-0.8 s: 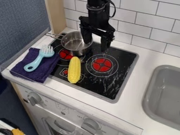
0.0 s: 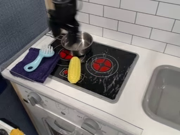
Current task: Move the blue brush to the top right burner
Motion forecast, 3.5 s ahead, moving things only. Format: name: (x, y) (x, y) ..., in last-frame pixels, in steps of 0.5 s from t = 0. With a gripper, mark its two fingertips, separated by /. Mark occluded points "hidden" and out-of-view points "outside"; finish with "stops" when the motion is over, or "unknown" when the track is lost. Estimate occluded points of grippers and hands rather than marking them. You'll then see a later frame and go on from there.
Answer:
light blue brush: (40, 58) (40, 58) (38, 58) (40, 57) (58, 47) (105, 44) (117, 52) (118, 55)
black robot gripper: (56, 37)/(71, 45) (36, 46)/(52, 54) (35, 50)/(52, 57) (39, 48)/(55, 54) (57, 38)/(73, 44) (103, 36)/(119, 41) (112, 42)/(129, 48) (112, 39)/(130, 44)

